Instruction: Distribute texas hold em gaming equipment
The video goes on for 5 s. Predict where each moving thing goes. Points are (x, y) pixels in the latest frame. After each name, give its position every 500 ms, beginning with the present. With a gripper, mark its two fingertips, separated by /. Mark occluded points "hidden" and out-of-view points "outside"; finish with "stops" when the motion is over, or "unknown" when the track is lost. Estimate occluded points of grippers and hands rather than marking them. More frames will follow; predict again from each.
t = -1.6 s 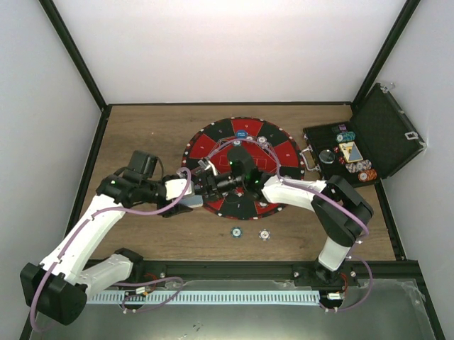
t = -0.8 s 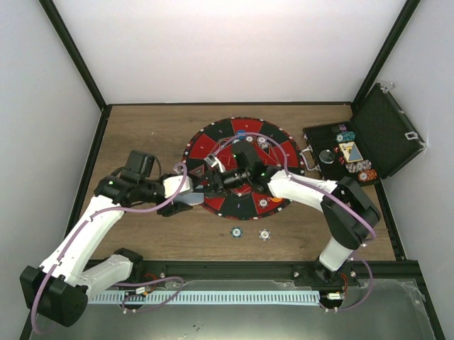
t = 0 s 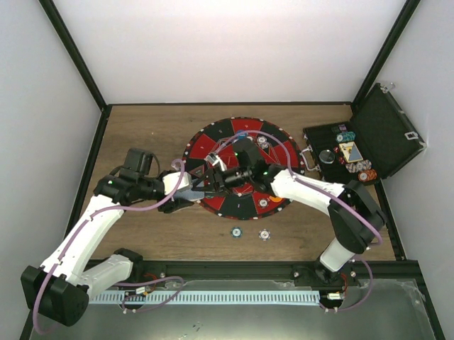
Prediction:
deck of blue-backed cards: (190, 193) (190, 193) (189, 192) (188, 192) (188, 192) (186, 192) (182, 189) (179, 184) (181, 182) stops
blue-backed playing card: (192, 191) (195, 191) (198, 190) (202, 188) (213, 175) (217, 160) (198, 161) (194, 165) stops
blue-backed playing card: hidden hidden hidden (188, 191) (188, 191) (186, 191) (182, 188) (179, 182) (181, 180) stops
robot's left gripper: (190, 185)/(193, 203) (190, 186)/(193, 204) (189, 188)/(192, 205) (189, 185)/(192, 203) (187, 184)/(191, 202) (187, 186)/(190, 204) (177, 181)/(182, 197) (179, 179)/(183, 194) (181, 177)/(185, 192) stops
robot's right gripper: (192, 189)/(199, 193) (191, 190)/(198, 193) (200, 188)/(204, 190) (205, 186)/(206, 187) (216, 177)/(216, 177) (225, 158)/(225, 158) (195, 159)/(196, 159) (198, 162)/(204, 165) (203, 153)/(218, 158) (196, 174)/(208, 179) (182, 182)/(193, 187)

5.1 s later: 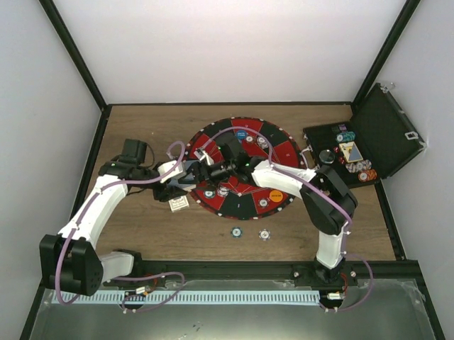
blue-backed playing card: (182, 179) (182, 180) (184, 181) (189, 179) (194, 178) (196, 175) (233, 138) (247, 123) (245, 128) stops
robot's right gripper: (178, 182)/(189, 188) (176, 184)/(184, 189) (184, 181)/(191, 186) (191, 179)/(198, 183) (197, 175)/(200, 177) (201, 173)/(202, 173) (240, 137)/(240, 137) (251, 122)/(252, 122) (249, 124)/(253, 129) (258, 114)/(268, 121) (214, 161)/(228, 167)

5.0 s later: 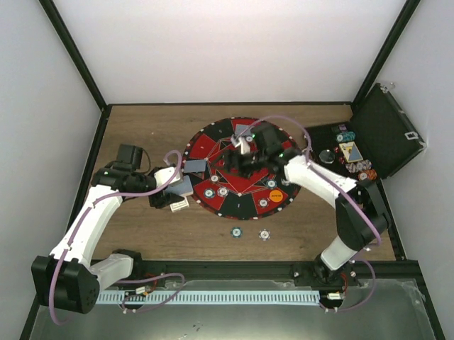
blue-backed playing card: (179, 187) (179, 188) (179, 188) (182, 188) (193, 186) (198, 186) (225, 185) (256, 193) (266, 196) stops
robot's right gripper: (211, 165)/(225, 171) (185, 184)/(196, 189) (175, 188)/(185, 193) (179, 187)/(186, 192) (189, 184)/(194, 188) (198, 183)/(199, 183) (239, 174)/(239, 175) (263, 190)/(263, 190) (269, 192)/(269, 193) (267, 188)/(270, 189) (278, 182)/(286, 186)

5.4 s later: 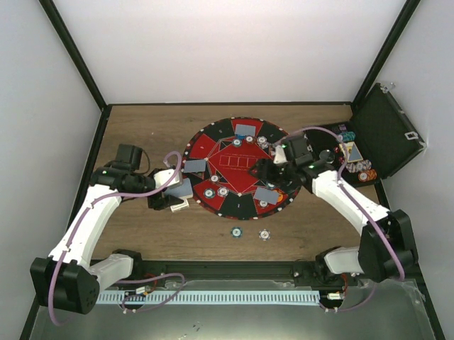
blue-backed playing card: (179, 188) (179, 188) (179, 188) (184, 187) (194, 185) (209, 176) (221, 162) (200, 163) (196, 166) stops
robot's right gripper: (247, 172)/(262, 177) (192, 183)/(204, 189) (171, 190)/(182, 196) (178, 190)/(187, 195) (190, 185)/(195, 188) (202, 178)/(203, 178) (217, 163)/(217, 163) (198, 162)/(199, 163) (203, 165)/(206, 167) (209, 159)/(220, 163) (197, 170)/(210, 175)

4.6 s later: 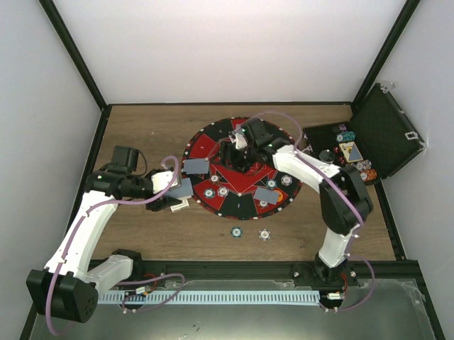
blue-backed playing card: (180, 188) (180, 188) (180, 188) (181, 189) (181, 189) (181, 189) (183, 189) (190, 188) (202, 180) (224, 152) (244, 126)
robot's right gripper: (210, 162)/(224, 167) (191, 175)/(203, 180) (175, 190)/(187, 195) (172, 186)/(182, 191) (190, 184)/(195, 187) (184, 189)/(194, 193) (177, 191)/(184, 195) (191, 187)/(194, 189) (198, 186)/(198, 186) (229, 153)/(229, 153) (247, 124)/(247, 124)

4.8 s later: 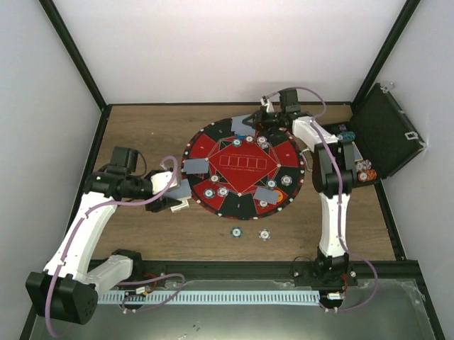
blue-backed playing card: (178, 190) (178, 191) (177, 191) (177, 192) (177, 193) (177, 193) (177, 193) (180, 193) (189, 192) (196, 194) (209, 190)
robot's right gripper: (243, 122)/(244, 122) (247, 131)/(248, 131) (247, 124)/(255, 130) (256, 113)/(271, 120) (213, 168)/(228, 172) (186, 191)/(198, 193) (171, 194)/(181, 196) (171, 193)/(180, 196) (183, 191)/(191, 194) (192, 191)/(196, 192) (203, 187)/(203, 187)

